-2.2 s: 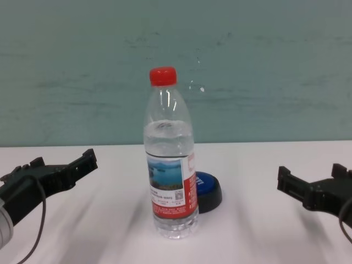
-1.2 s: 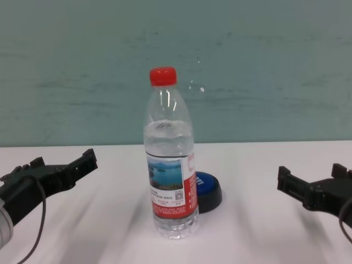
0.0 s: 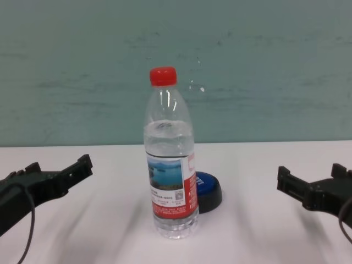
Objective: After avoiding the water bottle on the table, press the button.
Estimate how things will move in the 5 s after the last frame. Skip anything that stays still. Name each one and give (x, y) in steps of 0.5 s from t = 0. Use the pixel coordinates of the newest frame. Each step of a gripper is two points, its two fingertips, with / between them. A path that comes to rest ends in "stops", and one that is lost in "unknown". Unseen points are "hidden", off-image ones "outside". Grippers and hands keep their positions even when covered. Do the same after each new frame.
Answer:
robot's left gripper: (23, 156)/(74, 162) (15, 161)/(67, 169) (5, 158)/(58, 167) (9, 157)/(63, 168) (17, 160)/(71, 173) (23, 162)/(76, 177) (35, 168)/(88, 185) (47, 173)/(100, 192) (57, 174)/(110, 193) (65, 170)/(117, 189) (68, 167)/(121, 185)

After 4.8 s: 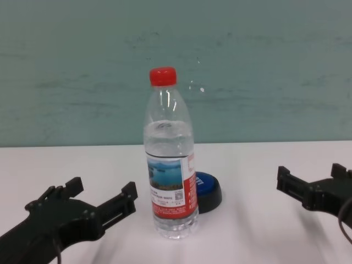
robot's left gripper: (67, 168)/(119, 186) (70, 166)/(122, 184) (72, 167)/(124, 184) (74, 168)/(126, 185) (78, 165)/(130, 182) (83, 163)/(135, 180) (86, 163)/(137, 180) (88, 163)/(139, 180) (89, 163)/(141, 181) (84, 165)/(135, 182) (69, 169)/(120, 185)

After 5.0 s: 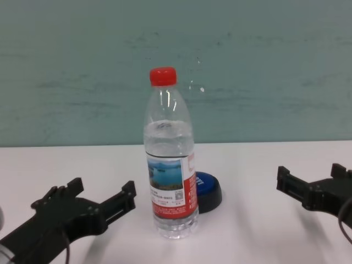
robot's left gripper: (69, 169)/(120, 185) (53, 168)/(104, 183) (41, 160)/(92, 173) (43, 149)/(92, 161) (50, 140)/(96, 152) (53, 136)/(99, 148) (56, 132)/(101, 144) (61, 127)/(105, 139) (68, 125)/(110, 136) (77, 122)/(120, 135) (85, 120)/(127, 133)

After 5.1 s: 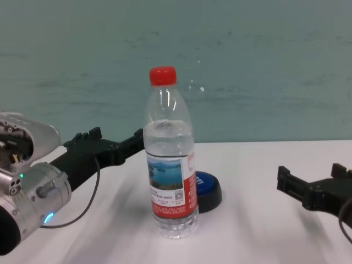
robot's left gripper: (86, 120)/(128, 133) (87, 120)/(130, 133) (84, 121)/(126, 134) (78, 123)/(120, 135) (71, 124)/(113, 136) (56, 123)/(99, 134) (39, 121)/(83, 131) (22, 121)/(68, 131) (11, 124)/(59, 133) (10, 130)/(58, 140) (15, 136)/(63, 147)

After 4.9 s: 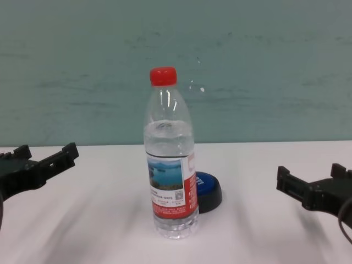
robot's left gripper: (13, 135)/(62, 146) (20, 139)/(69, 152) (25, 149)/(75, 165) (27, 155)/(77, 172) stops
robot's right gripper: (276, 165)/(325, 165) (276, 165)/(325, 165) (276, 165)/(325, 165) (273, 166)/(322, 165) (271, 165)/(319, 162) (272, 156)/(317, 151) (269, 150)/(311, 144) (261, 145)/(301, 138) (248, 142)/(287, 135) (236, 142)/(273, 133) (228, 143)/(263, 133)

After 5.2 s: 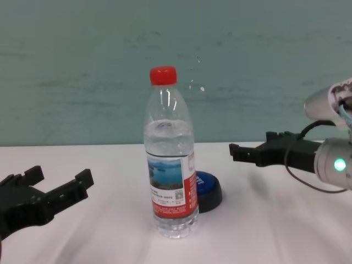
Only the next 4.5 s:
robot's right gripper: (225, 143)/(260, 134) (220, 143)/(254, 134) (215, 145)/(248, 135) (207, 145)/(239, 135) (199, 146)/(231, 136) (191, 149)/(223, 139) (187, 155)/(218, 144) (185, 159)/(216, 148) (185, 160)/(216, 150) (188, 155)/(219, 144)

